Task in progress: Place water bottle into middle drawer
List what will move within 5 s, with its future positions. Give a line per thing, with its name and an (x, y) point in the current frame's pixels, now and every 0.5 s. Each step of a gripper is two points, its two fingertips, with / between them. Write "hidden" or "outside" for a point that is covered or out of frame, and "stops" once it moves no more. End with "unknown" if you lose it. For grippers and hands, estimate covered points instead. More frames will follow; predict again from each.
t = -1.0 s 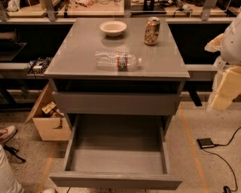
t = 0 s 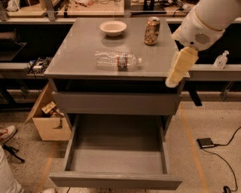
clear plastic water bottle: (117, 60) (117, 60) (117, 60) (117, 60) (117, 60) (117, 61) (117, 62) (123, 62) (130, 66) (135, 81) (137, 90)
robot gripper with yellow fingers: (170, 84)/(173, 37) (144, 75)/(154, 37) (124, 69)/(137, 38) (113, 71)/(125, 42) (108, 74)/(118, 46) (110, 74)/(118, 50) (114, 70)/(118, 56) (121, 70)/(125, 56) (130, 74)/(133, 59) (135, 89)/(136, 73) (137, 98)/(138, 83)

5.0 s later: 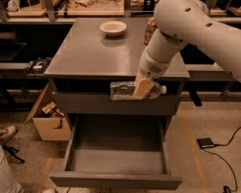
clear plastic water bottle: (137, 90) (134, 111) (130, 135) (124, 145) (123, 145) (122, 145) (123, 146) (124, 147) (125, 149) (125, 148) (124, 147)
robot gripper with yellow fingers: (137, 98)/(138, 83) (134, 118)/(135, 104) (129, 143)/(130, 129) (123, 152)/(125, 139) (121, 152)/(124, 139) (121, 152)/(123, 140) (122, 153)/(125, 142) (123, 153)/(127, 143) (123, 155)/(127, 144) (123, 153)/(127, 144) (124, 153)/(128, 143)

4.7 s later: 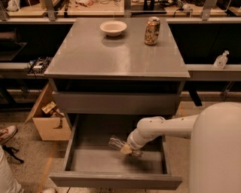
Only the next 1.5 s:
robot gripper with yellow fingers: (123, 153)/(127, 144) (125, 153)/(129, 142) (126, 153)/(131, 141) (127, 153)/(132, 141)

